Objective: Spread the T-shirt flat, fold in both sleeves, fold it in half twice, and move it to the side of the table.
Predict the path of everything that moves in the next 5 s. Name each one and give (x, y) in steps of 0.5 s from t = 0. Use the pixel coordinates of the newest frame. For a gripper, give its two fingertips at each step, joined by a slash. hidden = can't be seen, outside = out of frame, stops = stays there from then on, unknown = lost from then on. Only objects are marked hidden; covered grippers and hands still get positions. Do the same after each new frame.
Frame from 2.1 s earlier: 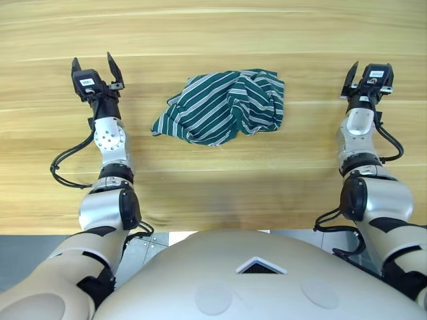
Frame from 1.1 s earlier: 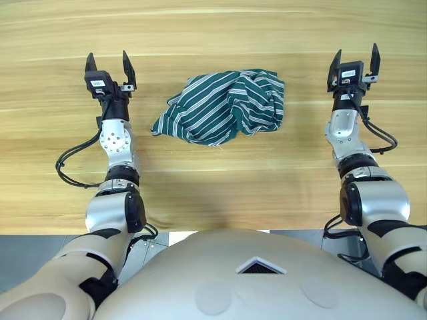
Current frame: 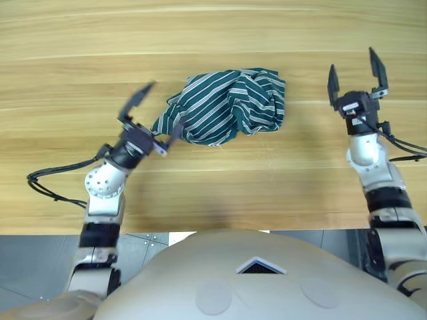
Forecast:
green striped T-shirt: (223, 107) (223, 108) (223, 108) (224, 109) (224, 109) (225, 109) (225, 109) (225, 109) (225, 108) (225, 108) (240, 114)
left gripper: (155, 82)/(181, 124) (204, 139)/(204, 164) (198, 126)/(196, 147) (198, 137)/(197, 141) (199, 134)/(198, 137) (200, 133)/(199, 137) (200, 132)/(199, 136) (201, 132)/(200, 136) (202, 132)/(201, 136) (198, 132)/(197, 135) (182, 123)/(182, 127)
right gripper: (332, 64)/(370, 47) (271, 126)/(286, 102) (261, 135)/(272, 112) (269, 139)/(275, 117) (266, 129)/(272, 109) (269, 126)/(273, 114) (272, 125)/(274, 119) (273, 129)/(277, 115) (275, 125)/(277, 111) (274, 126)/(274, 118) (314, 114)/(318, 110)

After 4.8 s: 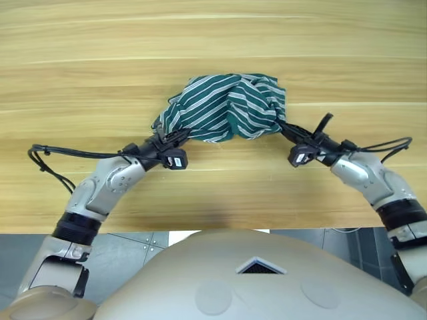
green striped T-shirt: (225, 107) (264, 124) (246, 37) (227, 37) (226, 59) (226, 81) (226, 96) (229, 102) (231, 107) stops
left gripper: (191, 130)/(190, 133) (167, 113)/(170, 119) outside (165, 75)/(167, 79) (160, 101)/(165, 109) (154, 127)/(163, 140) (146, 138)/(155, 154) (133, 127)/(140, 142) (130, 116)/(133, 131) (136, 113)/(137, 127) (134, 109)/(136, 123)
right gripper: (276, 124)/(277, 120) (371, 99)/(379, 95) outside (313, 17)/(317, 15) (303, 63)/(311, 52) (294, 108)/(305, 89) (288, 135)/(302, 109) (286, 133)/(305, 106) (285, 131)/(306, 104) (284, 131)/(304, 106) (285, 134)/(305, 107)

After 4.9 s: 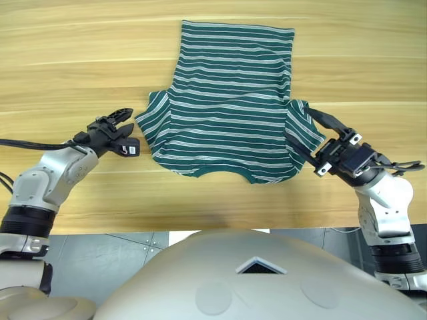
green striped T-shirt: (231, 107) (231, 107) (232, 107) (232, 107) (232, 106) (234, 105) (237, 105) (237, 108) (235, 118) stops
left gripper: (133, 109)/(134, 123) (140, 106)/(141, 121) (145, 111)/(145, 117) (150, 116)/(150, 120) (153, 113)/(153, 117) (165, 109)/(166, 113) (185, 116)/(187, 123) (188, 121)/(191, 134) (183, 129)/(188, 145) (190, 125)/(197, 141) (196, 130)/(202, 147)
right gripper: (285, 134)/(305, 107) (285, 134)/(305, 107) (285, 134)/(305, 107) (285, 136)/(304, 109) (284, 137)/(302, 111) (280, 140)/(297, 116) (278, 143)/(294, 118) (292, 149)/(307, 126) (328, 163)/(338, 147) (321, 144)/(330, 129) (319, 143)/(321, 136)

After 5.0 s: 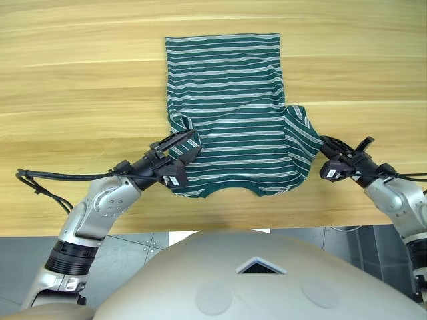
green striped T-shirt: (235, 118) (234, 118) (232, 117) (228, 116) (228, 117) (228, 117) (228, 117) (228, 117) (228, 117) (228, 114) (230, 101)
left gripper: (196, 130)/(202, 147) (199, 131)/(206, 148) (202, 129)/(207, 145) (204, 132)/(210, 149) (153, 133)/(161, 148) (160, 154)/(163, 170) (177, 175)/(177, 191) (180, 176)/(179, 188) (181, 182)/(181, 186) (180, 173)/(180, 177) (174, 126)/(175, 130)
right gripper: (319, 143)/(321, 136) (317, 140)/(318, 136) (303, 119)/(305, 115) (269, 145)/(270, 141) (286, 140)/(295, 128) (298, 162)/(305, 149) (304, 185)/(309, 173) (296, 186)/(299, 173) (294, 182)/(296, 170) (295, 164)/(297, 159) (297, 113)/(300, 107)

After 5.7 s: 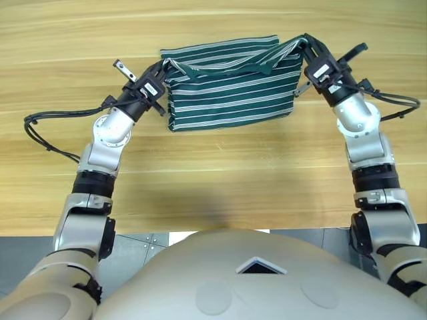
green striped T-shirt: (232, 83) (226, 83) (220, 83) (235, 97) (280, 130) (258, 135) (236, 140) (231, 144) (230, 147) stops
left gripper: (165, 61)/(168, 64) (131, 51)/(143, 56) (98, 42)/(117, 49) (108, 38)/(128, 49) (183, 41)/(194, 61) (200, 77)/(209, 96) (217, 114)/(224, 131) (192, 141)/(197, 157) (156, 165)/(160, 181) (169, 177)/(169, 194) (193, 185)/(191, 203)
right gripper: (300, 40)/(305, 35) (256, 64)/(259, 54) (212, 88)/(213, 73) (215, 107)/(219, 86) (286, 118)/(305, 89) (308, 80)/(334, 56) (330, 43)/(363, 23) (314, 103)/(335, 84) (288, 188)/(293, 169) (278, 207)/(278, 188) (271, 210)/(270, 190)

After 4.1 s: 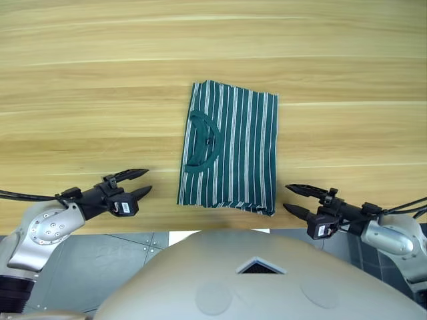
green striped T-shirt: (230, 147) (230, 147) (230, 147) (231, 146) (232, 144) (233, 139) (231, 120) (231, 106) (231, 99) (233, 95) (245, 73)
left gripper: (149, 170)/(152, 186) (174, 178)/(174, 196) (194, 185)/(192, 203) (197, 188)/(195, 201) (200, 192)/(199, 200) (202, 181)/(201, 186) (198, 123)/(199, 129) (191, 90)/(194, 96) (186, 66)/(194, 79) (156, 55)/(168, 68) (112, 53)/(130, 61)
right gripper: (283, 205)/(285, 186) (276, 208)/(276, 188) (271, 209)/(270, 190) (273, 203)/(272, 188) (275, 196)/(275, 187) (278, 180)/(278, 175) (279, 127)/(282, 121) (270, 85)/(275, 76) (254, 72)/(265, 51) (219, 63)/(231, 33) (254, 61)/(267, 44)

